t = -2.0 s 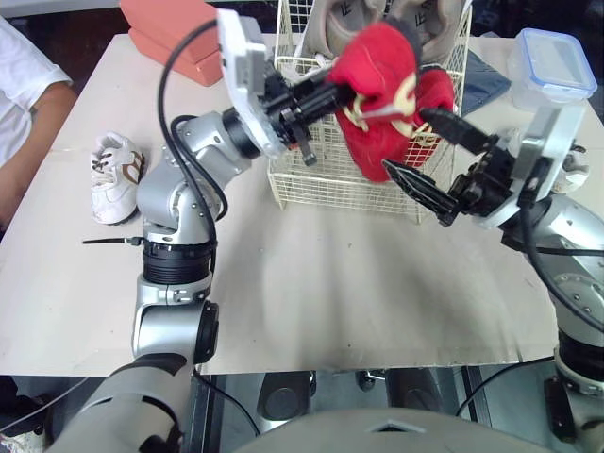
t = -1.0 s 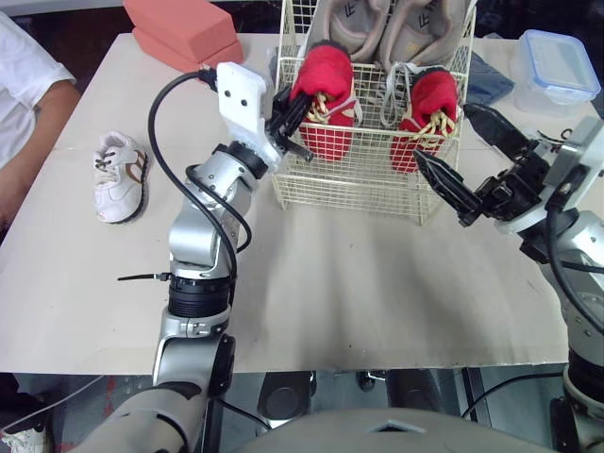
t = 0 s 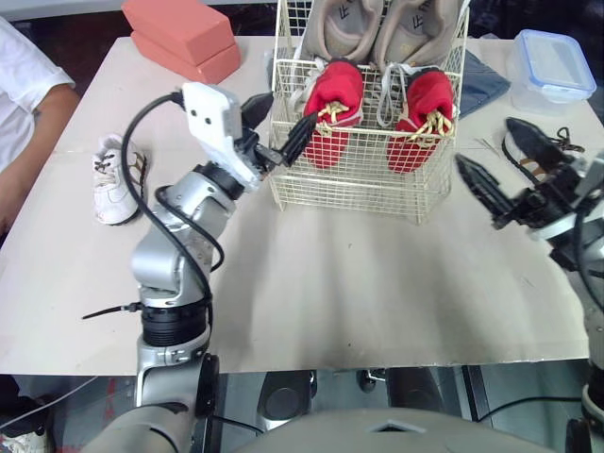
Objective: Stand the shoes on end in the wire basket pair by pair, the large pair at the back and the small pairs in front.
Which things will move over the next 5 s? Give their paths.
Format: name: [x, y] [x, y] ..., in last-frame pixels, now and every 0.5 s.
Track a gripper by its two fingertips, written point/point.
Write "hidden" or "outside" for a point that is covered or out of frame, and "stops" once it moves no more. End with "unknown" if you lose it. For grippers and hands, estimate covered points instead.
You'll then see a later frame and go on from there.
small white sneaker with brown trim: [545, 161] [545, 161] [545, 161] [534, 156] [481, 130] [428, 104] [367, 167] [349, 183] [342, 181] [343, 166] [354, 145]
left gripper: [274, 93]/[318, 112] [317, 79]/[344, 134] [335, 121]/[352, 173] [333, 126]/[353, 180] [314, 110]/[332, 162] [295, 95]/[312, 144] [301, 103]/[311, 159] [322, 148]/[323, 202] [320, 167]/[323, 202] [317, 163]/[327, 183] [325, 150]/[338, 167]
right gripper: [506, 120]/[456, 156] [589, 157]/[539, 173] [599, 163]/[561, 176] [573, 166]/[547, 172] [535, 139]/[517, 149] [497, 111]/[487, 126] [421, 152]/[421, 167] [387, 166]/[390, 176] [379, 150]/[384, 173] [396, 127]/[387, 169] [416, 119]/[388, 155]

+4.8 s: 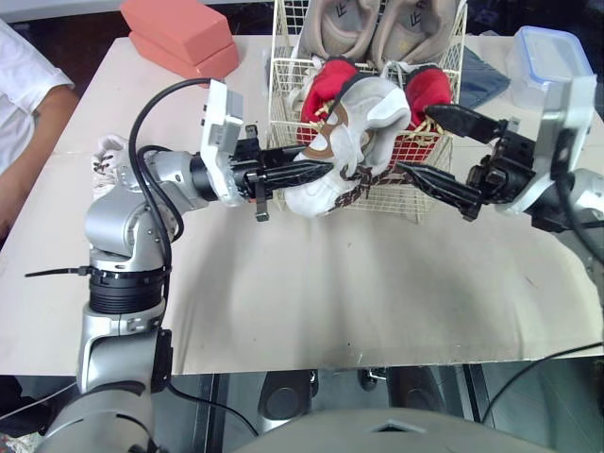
small white sneaker with brown trim: [351, 145] [356, 146] [354, 147] [378, 125] [429, 45] [428, 83] [426, 121] [421, 151] [402, 149] stops
left gripper: [321, 149]/[334, 166] [327, 152]/[341, 169] [326, 156]/[338, 176] [334, 151]/[338, 185] [316, 125]/[325, 174] [316, 132]/[327, 180] [316, 139]/[329, 186] [315, 144]/[329, 192] [311, 144]/[325, 192] [152, 98]/[187, 118] [101, 136]/[138, 142]
right gripper: [425, 110]/[394, 165] [404, 128]/[383, 143] [395, 128]/[389, 136] [420, 100]/[411, 110] [489, 5]/[474, 16] [474, 57]/[458, 67] [459, 109]/[442, 118] [454, 145]/[431, 159] [485, 116]/[440, 163] [400, 145]/[370, 207] [393, 154]/[363, 213]

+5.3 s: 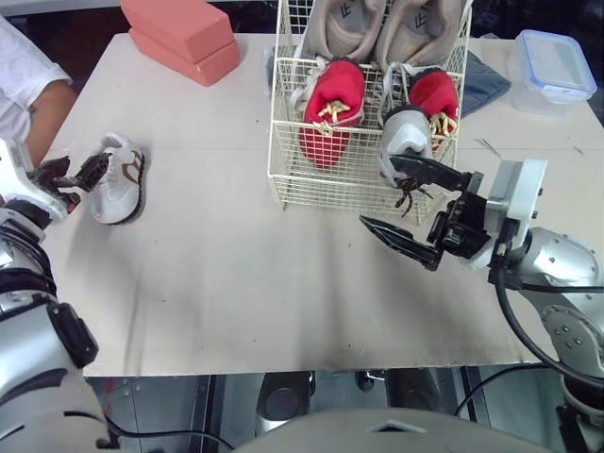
small white sneaker with brown trim: [119, 179] [120, 179] [122, 181] [126, 190] [125, 191] [118, 180] [130, 79] [207, 17] [292, 71] [318, 102] [335, 120]
left gripper: [70, 159]/[109, 156] [89, 163]/[111, 163] [106, 168]/[113, 171] [115, 175]/[122, 179] [122, 187]/[131, 191] [112, 176]/[120, 180] [113, 72]/[125, 70] [167, 16]/[193, 18] [264, 89]/[293, 97] [289, 124]/[319, 135] [301, 138]/[335, 157]
right gripper: [389, 159]/[359, 217] [389, 160]/[358, 217] [388, 160]/[356, 216] [386, 158]/[354, 214] [385, 157]/[353, 211] [385, 157]/[353, 211] [403, 144]/[367, 198] [419, 135]/[380, 188] [434, 134]/[391, 180] [405, 130]/[371, 170] [380, 141]/[361, 161]

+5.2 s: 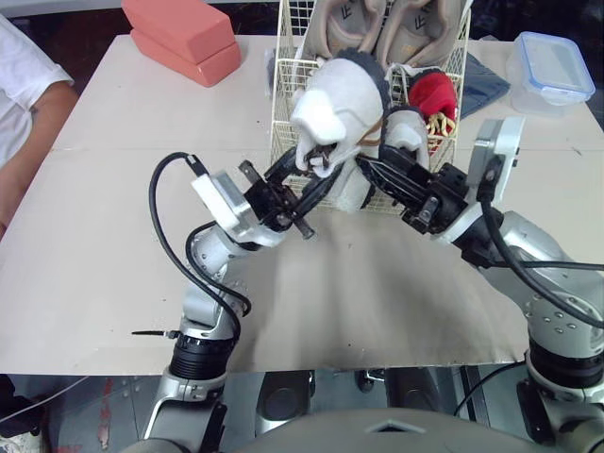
small white sneaker with brown trim: [342, 127] [349, 126] [352, 132] [347, 143] [343, 147] [339, 152] [335, 159] [325, 124] [304, 103] [293, 122] [309, 143]
left gripper: [306, 143]/[342, 166] [278, 83]/[328, 140] [280, 79]/[312, 136] [303, 107]/[308, 162] [316, 117]/[312, 170] [317, 122]/[317, 164] [313, 131]/[314, 152] [296, 105]/[301, 120] [272, 92]/[281, 108] [264, 115]/[274, 128] [278, 142]/[298, 157]
right gripper: [370, 145]/[357, 158] [377, 142]/[364, 153] [380, 146]/[367, 160] [378, 156]/[364, 170] [375, 160]/[361, 175] [371, 164]/[358, 179] [366, 169]/[354, 184] [384, 160]/[367, 192] [430, 153]/[403, 202] [461, 151]/[427, 209] [459, 147]/[424, 208]

